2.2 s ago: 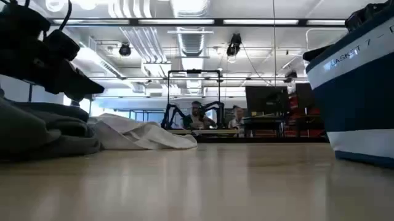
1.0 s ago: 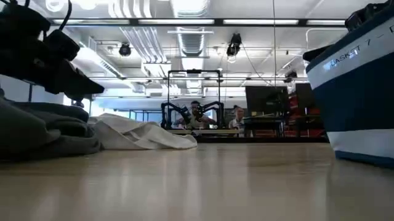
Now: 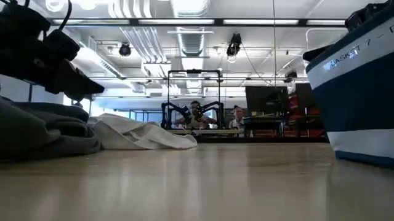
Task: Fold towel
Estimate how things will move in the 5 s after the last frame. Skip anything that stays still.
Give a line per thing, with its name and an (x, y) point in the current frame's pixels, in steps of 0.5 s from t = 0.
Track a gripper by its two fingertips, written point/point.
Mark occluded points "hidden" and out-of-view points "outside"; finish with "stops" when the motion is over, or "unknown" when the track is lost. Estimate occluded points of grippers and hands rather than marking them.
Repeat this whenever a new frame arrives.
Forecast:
white plaid towel: (138, 133) (138, 133) (138, 133) (138, 133) (138, 133) (142, 130) (151, 114) (154, 112) (153, 113) (150, 121) (148, 129)
left gripper: (79, 101)/(104, 90) (81, 97)/(108, 73) (79, 100)/(108, 73) (75, 106)/(106, 83) (74, 107)/(103, 89) (74, 97)/(104, 75) (89, 72)/(112, 60) (124, 78)/(128, 76) (137, 85)/(141, 82) (129, 82)/(132, 79) (121, 79)/(124, 76)
right gripper: (326, 71)/(303, 56) (316, 60)/(284, 38) (252, 74)/(231, 59) (167, 104)/(165, 101) (149, 123)/(147, 121) (157, 113)/(154, 111) (162, 62)/(159, 60) (168, 54)/(165, 52) (171, 56)/(168, 54) (180, 60)/(177, 58) (189, 65)/(186, 63)

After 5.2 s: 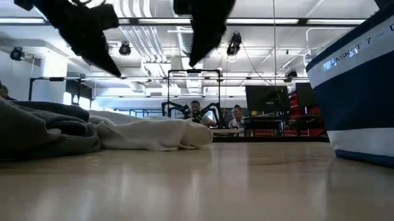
white plaid towel: (147, 132) (148, 131) (153, 122) (159, 105) (157, 102) (155, 97) (153, 96) (153, 96) (153, 93) (143, 85) (132, 86)
left gripper: (118, 77)/(121, 75) (120, 81)/(123, 78) (119, 74)/(133, 71) (134, 75)/(136, 56) (138, 83)/(156, 73) (126, 48)/(154, 47) (116, 45)/(154, 41) (115, 46)/(152, 39) (146, 36)/(155, 32) (144, 11)/(146, 7) (131, 13)/(133, 10)
right gripper: (192, 67)/(190, 65) (186, 106)/(188, 97) (186, 100)/(188, 90) (190, 51)/(188, 45) (183, 51)/(183, 46) (179, 53)/(180, 48) (175, 52)/(177, 47) (173, 51)/(175, 46) (166, 44)/(168, 39) (187, 45)/(181, 40) (197, 99)/(192, 94)

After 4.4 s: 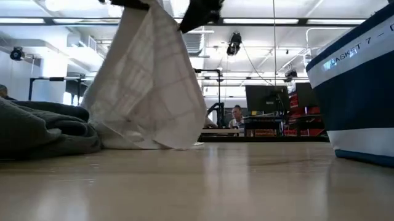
white plaid towel: (145, 85) (132, 86) (132, 86) (152, 79) (172, 72) (186, 63) (195, 56) (194, 57) (187, 58) (180, 59) (175, 62)
left gripper: (147, 10)/(149, 7) (131, 14)/(133, 10) (132, 13)/(134, 9) outside outside outside outside outside outside outside outside
right gripper: (183, 34)/(179, 29) (201, 88)/(191, 83) (179, 139)/(193, 137) (205, 84)/(214, 81) (231, 29)/(234, 25) outside outside outside outside outside outside

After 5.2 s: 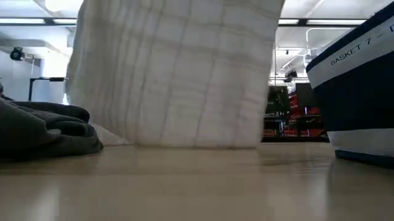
white plaid towel: (174, 64) (179, 71) (197, 77) (197, 89) (197, 103) (197, 117) (190, 152) (188, 166) stops
left gripper: outside outside outside outside outside outside (59, 77)/(54, 52) (68, 96)/(62, 72) (69, 102)/(63, 77) (63, 112)/(61, 83) (59, 96)/(61, 65)
right gripper: outside outside outside outside outside (357, 26)/(366, 27) (250, 67)/(246, 66) (215, 123)/(211, 121) (228, 134)/(222, 133) (239, 139)/(233, 138) (227, 121)/(223, 120)

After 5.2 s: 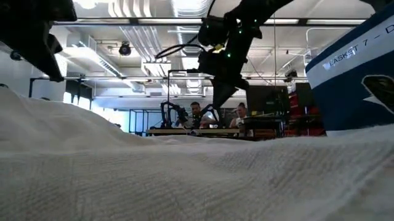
dark grey towel: hidden hidden (40, 128) (38, 125) (38, 117) (36, 118) (36, 119) (36, 119) (37, 119) (41, 116) (43, 115)
blue and white striped basket: (360, 95) (360, 95) (360, 95) (360, 95) (360, 95) (360, 95) (358, 93) (348, 92) (333, 100) (330, 109) (328, 115)
left gripper: (60, 82)/(62, 50) (5, 89)/(28, 78) (34, 118)/(44, 115) (35, 116)/(47, 113) (61, 95)/(64, 94) (55, 99)/(58, 98) (54, 102)/(57, 100) (59, 103)/(62, 102) (60, 103)/(63, 102) (63, 98)/(67, 97) (65, 101)/(70, 99)
right gripper: (217, 110)/(214, 108) (204, 116)/(201, 114) (243, 147)/(238, 146) (253, 128)/(249, 127) (254, 65)/(250, 64) (328, 59)/(320, 57) (348, 70)/(338, 68) (333, 65)/(328, 64) (303, 72)/(298, 71) (297, 93)/(291, 92) (288, 96)/(279, 96)

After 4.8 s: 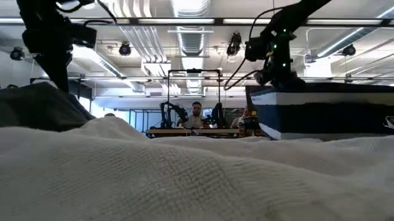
white plaid towel: (192, 173) (192, 173) (192, 173) (194, 176) (194, 176) (196, 177) (197, 178) (200, 171) (203, 166) (200, 171) (200, 171)
left gripper: (65, 95)/(69, 94) (64, 109)/(72, 107) (62, 123)/(75, 121) (26, 118)/(38, 117) (83, 123)/(89, 121) (59, 138)/(68, 135) (72, 137)/(86, 133) (84, 121)/(94, 118) (94, 94)/(105, 87) (108, 47)/(142, 20) outside
right gripper: (292, 106)/(287, 104) (281, 82)/(268, 83) (270, 58)/(249, 61) (239, 72)/(236, 70) (267, 134)/(252, 129) (261, 150)/(245, 145) (252, 129)/(245, 126) (302, 120)/(295, 118) (354, 117)/(345, 114) outside outside

